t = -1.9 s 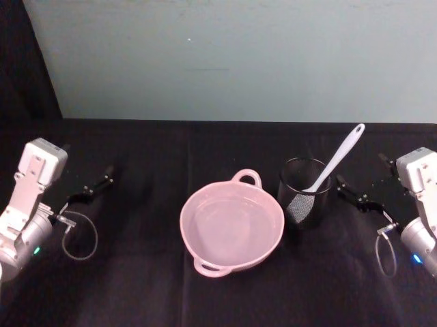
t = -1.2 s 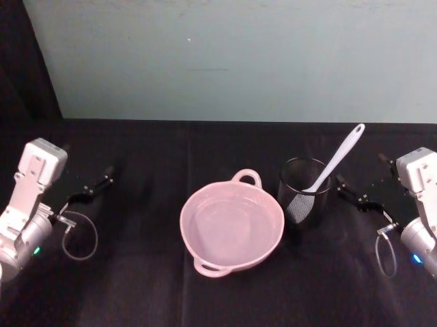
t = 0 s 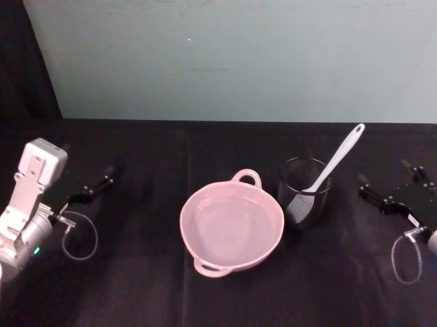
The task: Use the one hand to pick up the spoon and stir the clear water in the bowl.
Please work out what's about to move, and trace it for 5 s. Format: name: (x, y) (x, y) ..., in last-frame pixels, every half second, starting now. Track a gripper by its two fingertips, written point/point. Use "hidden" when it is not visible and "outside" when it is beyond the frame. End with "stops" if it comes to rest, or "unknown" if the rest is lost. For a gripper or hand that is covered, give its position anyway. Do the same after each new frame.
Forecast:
white silicone spatula spoon: (325, 174) (325, 174) (325, 174) (325, 174) (325, 174) (325, 174) (325, 174) (325, 174) (328, 169) (332, 148) (312, 118)
robot's right gripper: (362, 181)/(402, 166) (359, 170)/(391, 165) (348, 156)/(373, 159) (339, 146)/(364, 150) (333, 143)/(358, 148) (332, 143)/(357, 147) (336, 143)/(352, 146) (343, 145)/(348, 146) (345, 144)/(349, 145) (345, 121)/(349, 119) (325, 81)/(330, 78)

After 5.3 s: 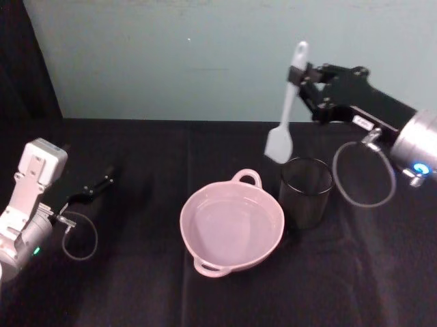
white silicone spatula spoon: (287, 106) (265, 133) (244, 161) (232, 176) (228, 183) (223, 191) (232, 181) (242, 171) (246, 165) (244, 165) (242, 164)
robot's right gripper: (292, 76)/(297, 72) (245, 116)/(249, 112) (235, 146)/(239, 142) (235, 144)/(239, 140) (238, 157)/(241, 152) (220, 170)/(223, 165) (194, 165)/(198, 160) (222, 142)/(226, 138) (245, 152)/(249, 148) (206, 176)/(210, 172) (206, 151)/(210, 146)

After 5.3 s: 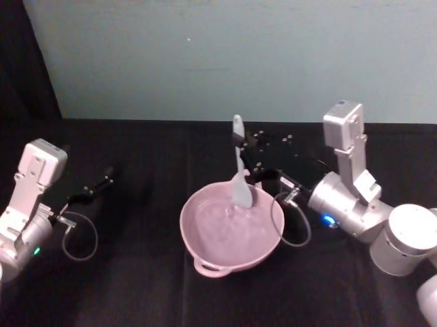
white silicone spatula spoon: (240, 164) (255, 173) (222, 194) (210, 177) (244, 163) (225, 176) (206, 189) (226, 176) (241, 171) (235, 187) (218, 186)
robot's right gripper: (237, 139)/(241, 135) (252, 152)/(257, 148) (219, 173)/(223, 169) (204, 153)/(208, 149) (241, 138)/(245, 135) (246, 158)/(251, 154) (203, 171)/(208, 167) (214, 145)/(219, 142) (253, 141)/(257, 138) (246, 161)/(250, 158) (206, 168)/(210, 164)

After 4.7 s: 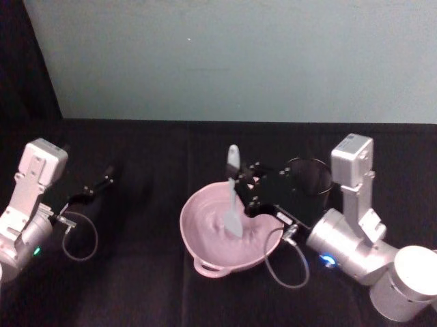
white silicone spatula spoon: (233, 193) (208, 181) (230, 182) (251, 184) (237, 181) (214, 177) (208, 179) (206, 184) (204, 188) (215, 173) (241, 171)
robot's right gripper: (230, 170)/(234, 166) (203, 156)/(207, 152) (238, 140)/(243, 136) (256, 157)/(261, 153) (217, 174)/(222, 170) (196, 156)/(201, 152) (237, 137)/(241, 134) (251, 153)/(256, 150) (206, 164)/(210, 161) (202, 142)/(206, 139) (247, 140)/(251, 137)

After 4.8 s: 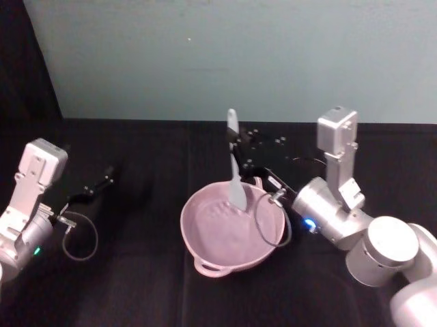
white silicone spatula spoon: (235, 162) (251, 183) (214, 190) (219, 174) (247, 165) (263, 153) (285, 134) (319, 126) (334, 132) (329, 142) (325, 152)
robot's right gripper: (231, 134)/(236, 131) (246, 157)/(251, 154) (197, 169)/(202, 165) (209, 146)/(214, 142) (252, 140)/(256, 137) (261, 125)/(266, 122) (284, 103)/(290, 100) (339, 94)/(345, 92) (348, 96)/(352, 95) (343, 108)/(347, 108) (336, 127)/(340, 126)

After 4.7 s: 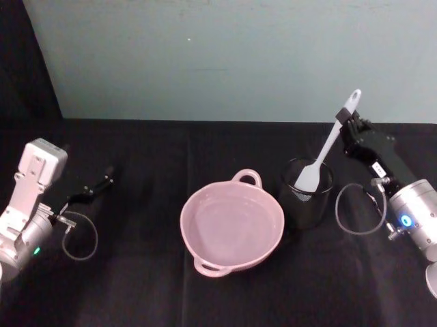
white silicone spatula spoon: (327, 146) (323, 155) (319, 163) (316, 170) (318, 171) (319, 172) (321, 172) (322, 173) stops
robot's right gripper: (341, 116)/(345, 115) (330, 132)/(335, 131) (330, 137)/(334, 137) (329, 141)/(334, 141) (326, 140)/(336, 139) (318, 139)/(342, 138) (315, 140)/(346, 139) (314, 143)/(347, 140) (320, 147)/(358, 139) (322, 153)/(363, 139) (336, 156)/(382, 140)

